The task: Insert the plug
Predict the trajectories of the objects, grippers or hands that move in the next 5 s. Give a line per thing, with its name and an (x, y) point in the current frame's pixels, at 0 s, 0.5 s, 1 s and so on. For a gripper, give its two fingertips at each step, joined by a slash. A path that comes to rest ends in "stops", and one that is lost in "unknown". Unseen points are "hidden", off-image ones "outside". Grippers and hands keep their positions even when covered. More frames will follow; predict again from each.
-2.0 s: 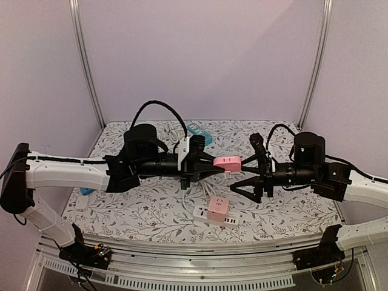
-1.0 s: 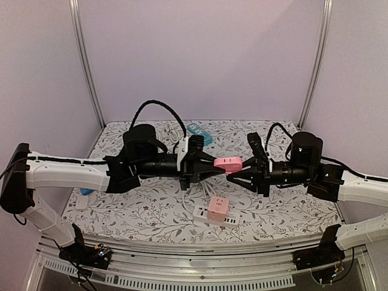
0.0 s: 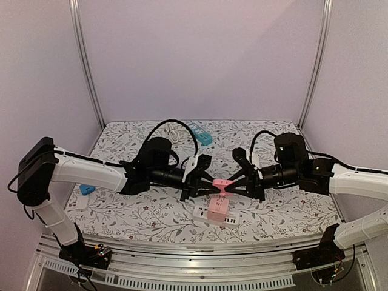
robot's left gripper: (219, 185)/(219, 188) (219, 188)/(219, 191) (217, 189)/(217, 193) (217, 191)/(217, 195) (218, 192)/(217, 196) (217, 192)/(217, 196) (218, 189)/(218, 192) (217, 184)/(217, 188) (217, 184)/(217, 187) (216, 186)/(216, 190) (218, 190)/(218, 193)
robot's right gripper: (225, 188)/(226, 184) (224, 192)/(224, 188) (222, 193)/(222, 190) (222, 195)/(222, 191) (222, 196)/(223, 192) (222, 196)/(222, 192) (221, 200)/(223, 187) (218, 198)/(222, 187) (220, 198)/(223, 189) (227, 202)/(230, 189) (225, 194)/(226, 188)

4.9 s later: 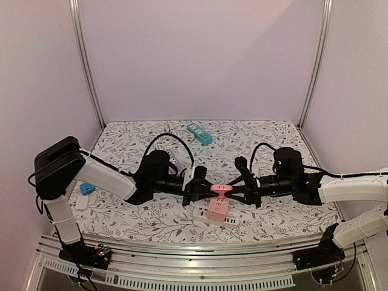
robot's right gripper: (225, 194)/(226, 187) (224, 198)/(225, 193) (224, 197)/(224, 193) (224, 197)/(225, 193) (223, 196)/(224, 192) (223, 199)/(226, 188) (221, 196)/(222, 192) (221, 196)/(222, 193) (221, 199)/(222, 195) (226, 204)/(230, 188) (223, 197)/(224, 192)

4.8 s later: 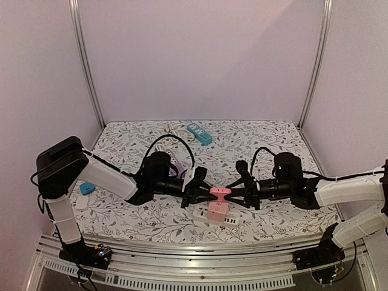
flat pink plug adapter: (221, 193) (219, 192) (219, 193) (219, 194) (219, 195) (218, 198) (219, 200) (218, 206) (217, 208) stops
robot's left gripper: (217, 193)/(216, 196) (216, 192)/(215, 195) (217, 193)/(216, 196) (216, 193)/(216, 196) (216, 194)/(216, 197) (215, 199)/(215, 202) (216, 198)/(214, 209) (216, 192)/(211, 219) (198, 185)/(193, 216) (156, 176)/(162, 204) (131, 172)/(143, 196)
robot's right gripper: (225, 197)/(226, 189) (223, 195)/(223, 192) (223, 196)/(223, 193) (223, 197)/(223, 194) (222, 198)/(223, 195) (221, 204)/(222, 200) (221, 210)/(223, 202) (225, 211)/(233, 186) (215, 199)/(224, 175) (208, 213)/(214, 186) (209, 216)/(214, 190)

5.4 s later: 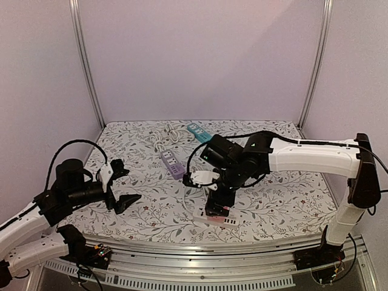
flat pink plug adapter: (216, 210) (216, 209) (216, 208) (221, 200) (224, 195) (226, 195) (230, 194) (251, 193) (258, 194) (265, 194) (269, 194)
pale pink cube socket: (216, 214) (216, 213) (216, 213) (220, 204) (224, 199) (225, 199) (229, 199) (250, 199) (257, 199) (264, 199) (267, 199)
white power strip: (216, 217) (216, 217) (216, 217) (220, 209) (222, 204) (222, 204) (226, 204) (248, 205) (255, 205) (262, 204) (265, 204)
robot's left gripper: (129, 172)/(141, 196) (128, 173)/(140, 196) (127, 173)/(139, 195) (127, 173)/(139, 195) (127, 173)/(139, 195) (118, 165)/(133, 184) (112, 162)/(129, 179) (109, 161)/(126, 178) (108, 161)/(125, 177) (100, 157)/(119, 171) (100, 156)/(118, 171)
robot's right gripper: (208, 215)/(213, 189) (213, 220)/(218, 195) (216, 220)/(221, 196) (225, 207)/(235, 187) (233, 203)/(247, 180) (180, 180)/(191, 166) (184, 203)/(191, 197) (220, 191)/(223, 189) (202, 174)/(217, 166) (169, 166)/(187, 159) (171, 174)/(180, 171)

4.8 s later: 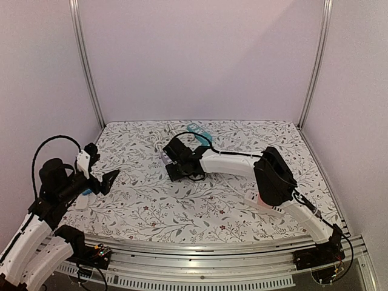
purple power strip: (173, 164) (176, 181) (179, 206) (183, 206) stops
blue plug adapter: (87, 188) (87, 188) (87, 188) (87, 188) (87, 188) (87, 188) (87, 188) (88, 186) (96, 182) (113, 152) (139, 133)
robot's left gripper: (100, 156)/(119, 171) (99, 156)/(117, 170) (99, 159)/(118, 172) (90, 150)/(108, 166) (72, 164)/(89, 174) (75, 184)/(95, 182) (78, 190)/(97, 187) (82, 190)/(95, 188) (90, 186)/(103, 187) (101, 150)/(112, 161) (133, 123)/(139, 146)
robot's right gripper: (171, 173)/(184, 168) (181, 192)/(188, 184) (192, 214)/(195, 203) (207, 218)/(210, 193) (200, 200)/(209, 173) (193, 205)/(203, 181) (186, 203)/(197, 180) (188, 205)/(199, 183) (191, 200)/(204, 178) (190, 159)/(209, 144) (164, 136)/(179, 133)

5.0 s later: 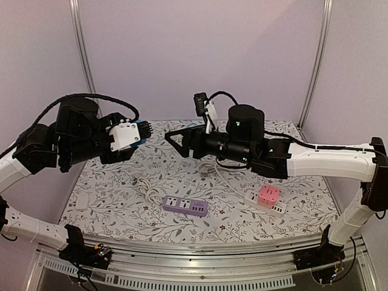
purple power strip: (185, 206) (185, 206) (185, 206) (185, 206) (185, 206) (187, 210) (197, 220) stops
blue plug adapter: (138, 133) (155, 132) (177, 154) (198, 171) (211, 171) (219, 174) (227, 175) (218, 180) (204, 186) (195, 204) (198, 206)
robot's left gripper: (130, 123)/(136, 146) (151, 126)/(155, 151) (153, 134)/(159, 171) (156, 196)/(157, 224) (168, 194)/(170, 214) (176, 202)/(175, 215) (185, 215)/(185, 226) (191, 192)/(194, 216) (180, 194)/(187, 215) (175, 201)/(179, 218) (183, 202)/(185, 216)
robot's right gripper: (166, 136)/(182, 132) (152, 142)/(162, 139) (164, 145)/(167, 144) (200, 179)/(201, 176) (213, 175)/(214, 173) (221, 179)/(222, 176) (227, 178)/(229, 176) (231, 182)/(232, 179) (206, 190)/(206, 186) (198, 207)/(198, 204) (201, 211)/(201, 207)

